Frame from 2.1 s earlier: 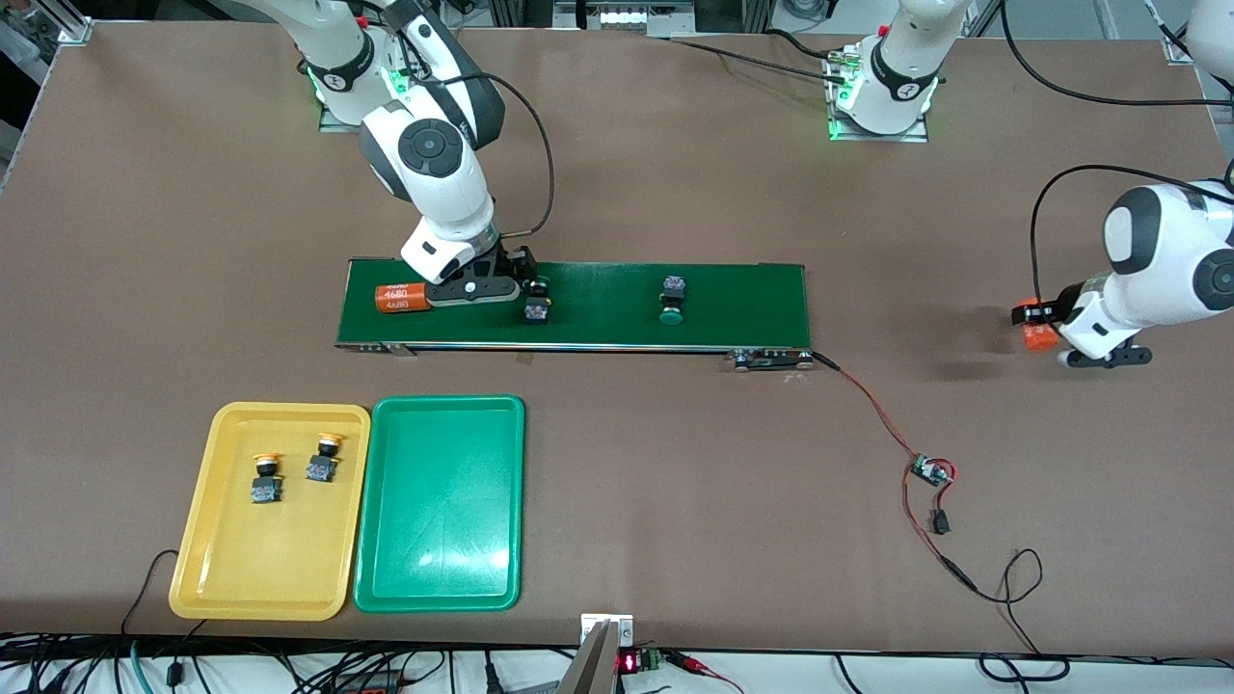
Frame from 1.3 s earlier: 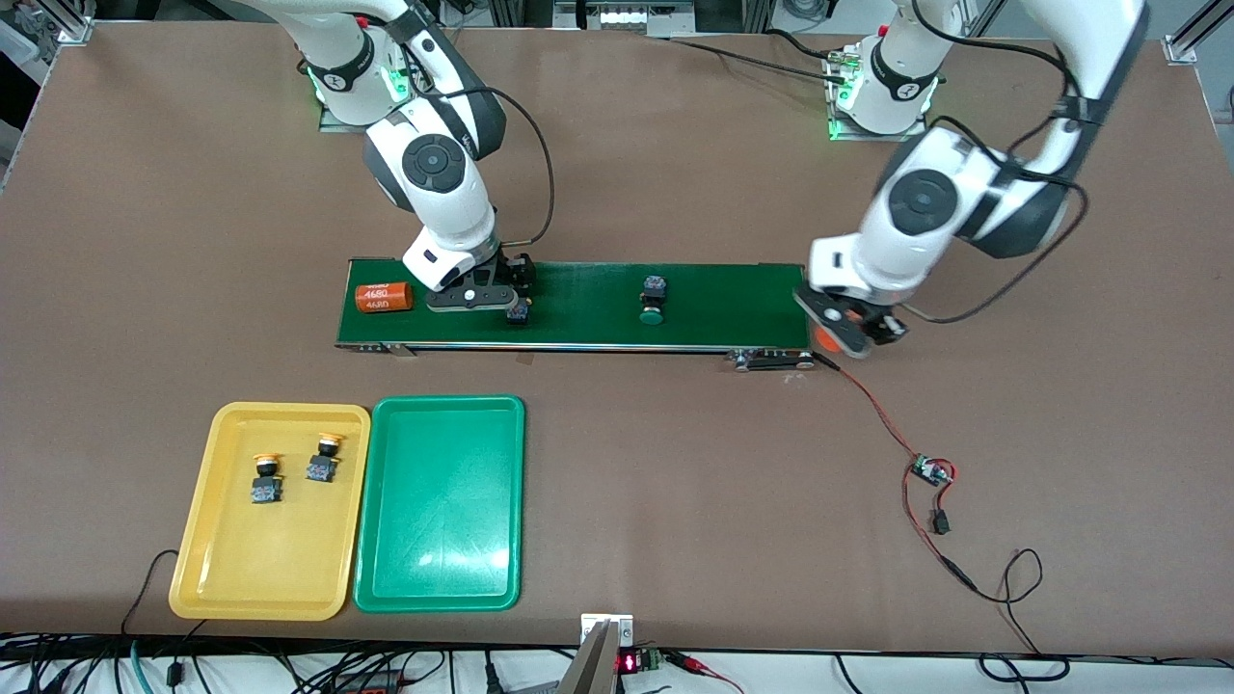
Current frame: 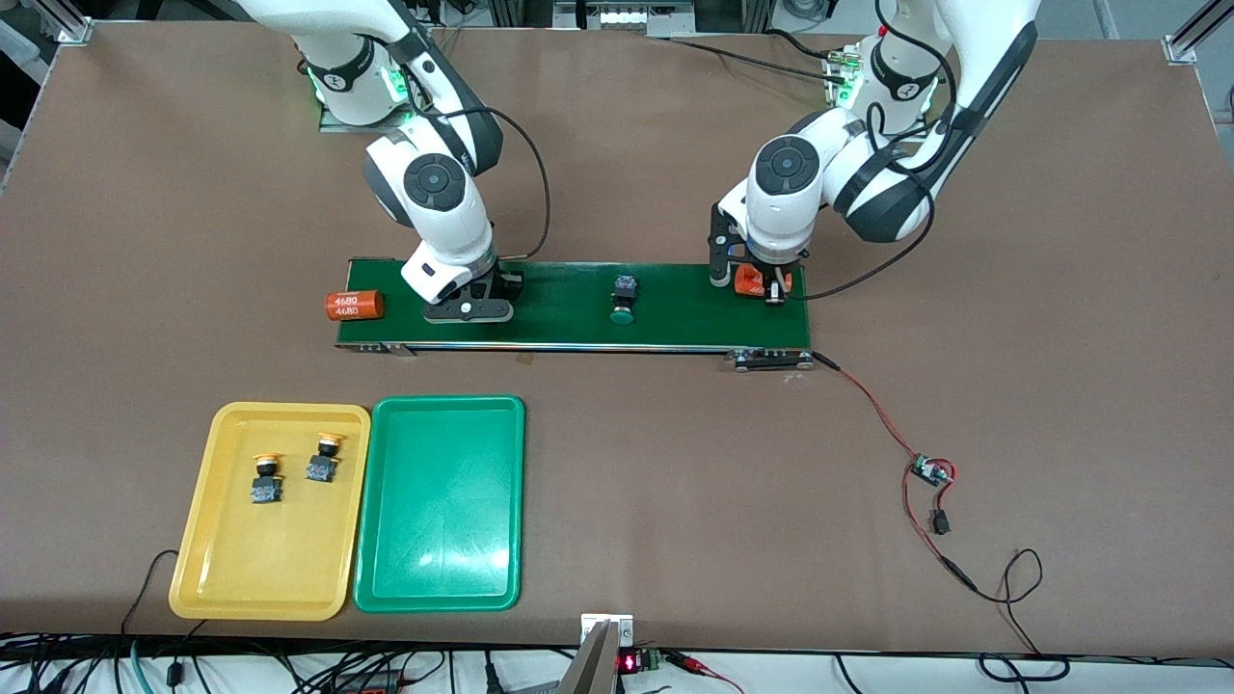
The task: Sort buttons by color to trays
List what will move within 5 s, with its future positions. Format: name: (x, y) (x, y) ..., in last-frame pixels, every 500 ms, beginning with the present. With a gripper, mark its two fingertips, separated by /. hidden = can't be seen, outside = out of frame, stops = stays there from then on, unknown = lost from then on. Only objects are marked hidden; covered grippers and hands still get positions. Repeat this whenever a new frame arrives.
orange cylinder: (353, 305) (339, 310) (299, 329) (283, 339) stops
orange cylinder: (760, 281) (753, 284) (740, 296) (725, 310) (714, 309) (703, 302) (692, 296) (679, 295) (668, 295) (655, 293) (642, 293)
green push button: (490, 303) (474, 311) (420, 377) (421, 436) (427, 448) (432, 453) stops
green push button: (623, 299) (612, 299) (601, 299) (587, 299) (576, 299) (564, 298) (553, 297) (540, 297) (527, 297) (514, 297) (502, 297)
robot's left gripper: (770, 274)/(770, 299) (761, 274)/(762, 303) (795, 299)/(808, 348) (894, 317)/(946, 362) (974, 333)/(1047, 352) (1045, 325)/(1116, 322) (1069, 288)/(1143, 282) (1076, 278)/(1150, 271) (1100, 277)/(1178, 271) (1103, 269)/(1181, 264) (1114, 267)/(1191, 261)
robot's right gripper: (475, 306)/(501, 305) (465, 326)/(489, 325) (406, 381)/(433, 381) (414, 448)/(439, 447) (407, 452)/(444, 450) (404, 450)/(450, 448) (392, 393)/(449, 390) (408, 343)/(466, 343) (441, 315)/(496, 318) (454, 307)/(508, 308) (458, 302)/(511, 300)

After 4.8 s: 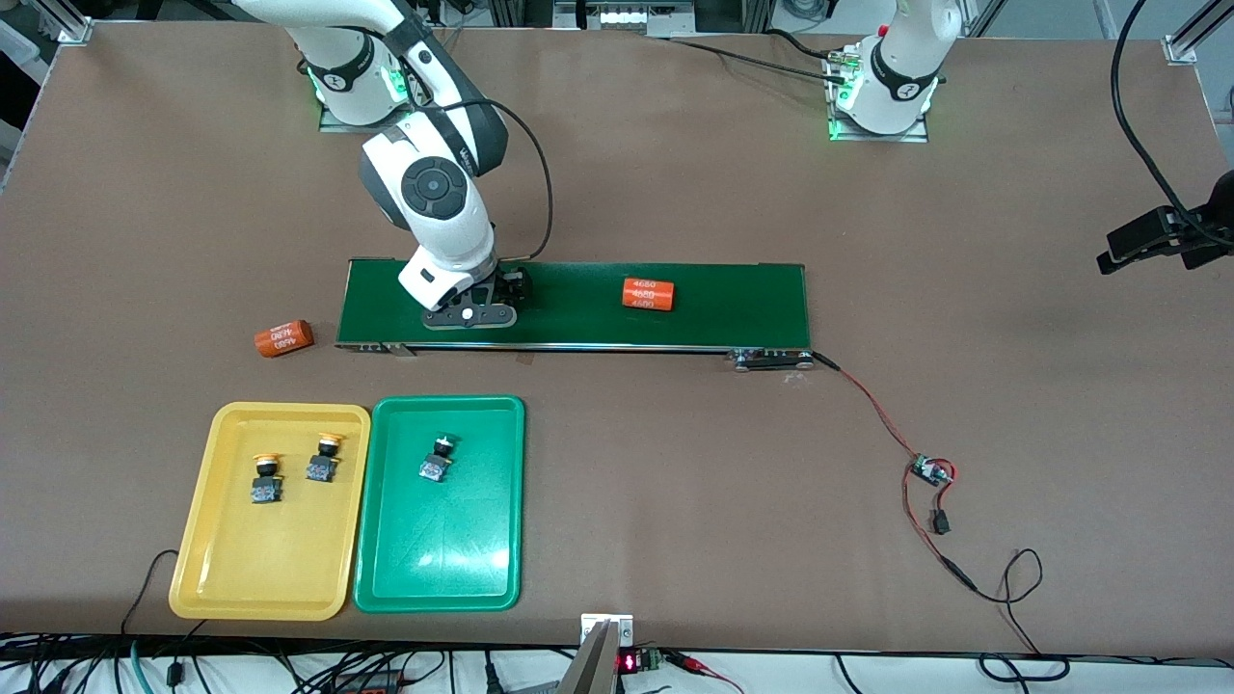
orange cylinder: (648, 293) (635, 293) (622, 293) (611, 293) (599, 293) (588, 293) (576, 293) (565, 293) (554, 293) (544, 292) (532, 291)
green push button: (507, 295) (496, 299) (485, 303) (470, 310) (453, 342) (449, 403) (459, 436) (481, 459) (492, 470) stops
robot's right gripper: (459, 303)/(513, 302) (459, 304)/(512, 303) (466, 313)/(498, 311) (461, 322)/(483, 321) (436, 367)/(460, 365) (436, 430)/(459, 427) (444, 458)/(467, 456) (443, 458)/(478, 454) (424, 460)/(479, 454) (360, 426)/(421, 422) (243, 358)/(314, 357)

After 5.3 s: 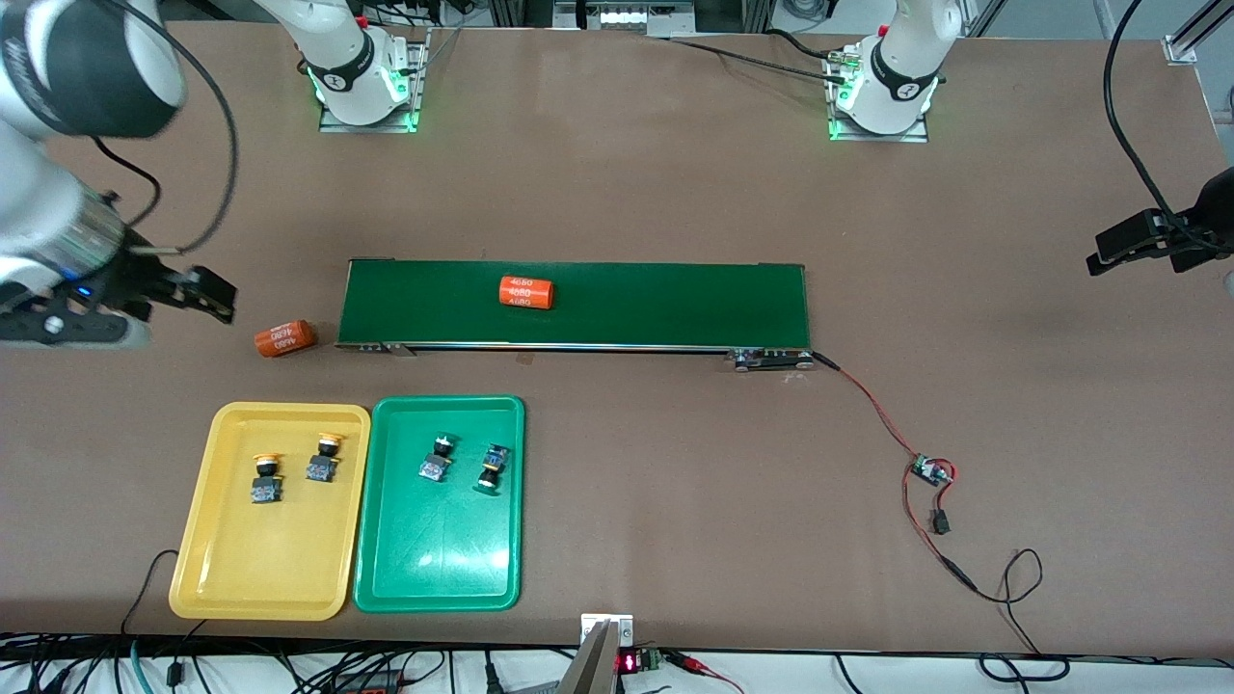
orange cylinder: (524, 291) (514, 291) (503, 291) (492, 291) (479, 291) (466, 291) (455, 291) (442, 291) (431, 289) (419, 289) (407, 289)
robot's right gripper: (153, 316)/(229, 319) (141, 295)/(217, 298) (145, 285)/(221, 288) (144, 286)/(220, 287) (143, 286)/(220, 286) (143, 284)/(220, 284) (155, 284)/(229, 283) (159, 284)/(232, 283) (161, 284)/(234, 283) (146, 285)/(222, 284) (151, 291)/(225, 290)

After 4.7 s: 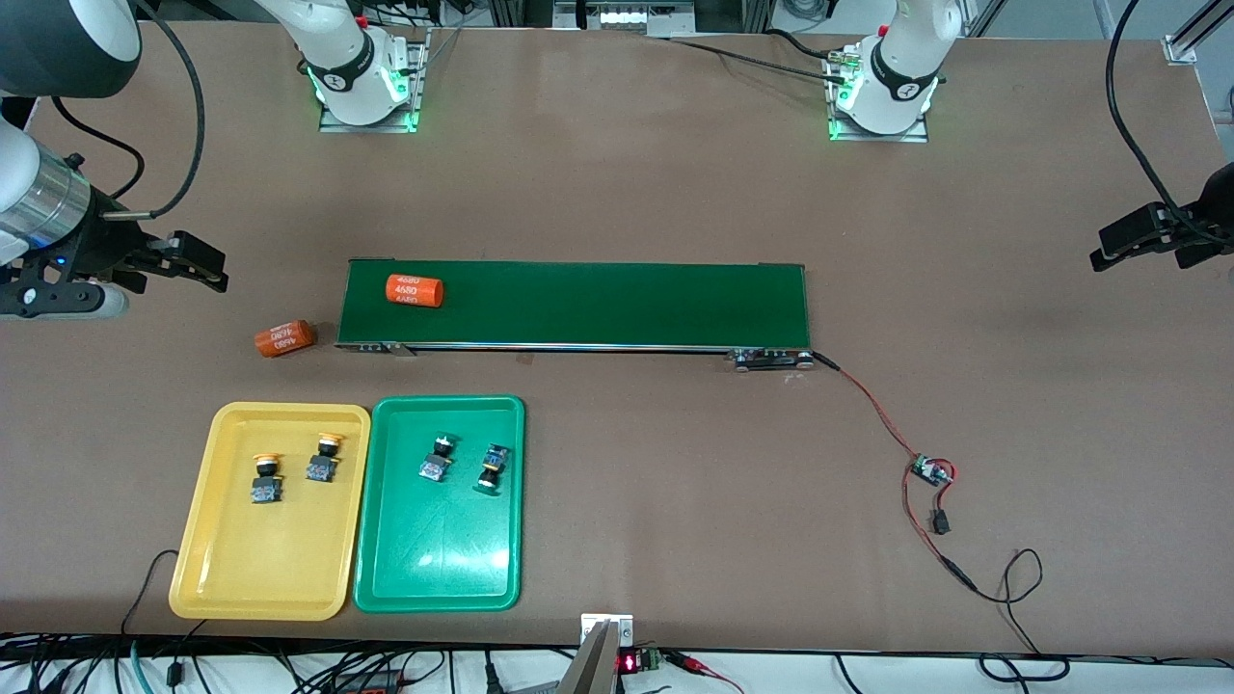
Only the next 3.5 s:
orange cylinder: (415, 289) (402, 289) (390, 289) (378, 289) (366, 289) (353, 289) (338, 290) (331, 275)
robot's right gripper: (146, 287)/(221, 286) (156, 293)/(229, 293) (156, 294)/(229, 293) (155, 294)/(228, 293) (152, 294)/(226, 294) (148, 302)/(222, 301) (158, 310)/(230, 309) (160, 312)/(233, 311)

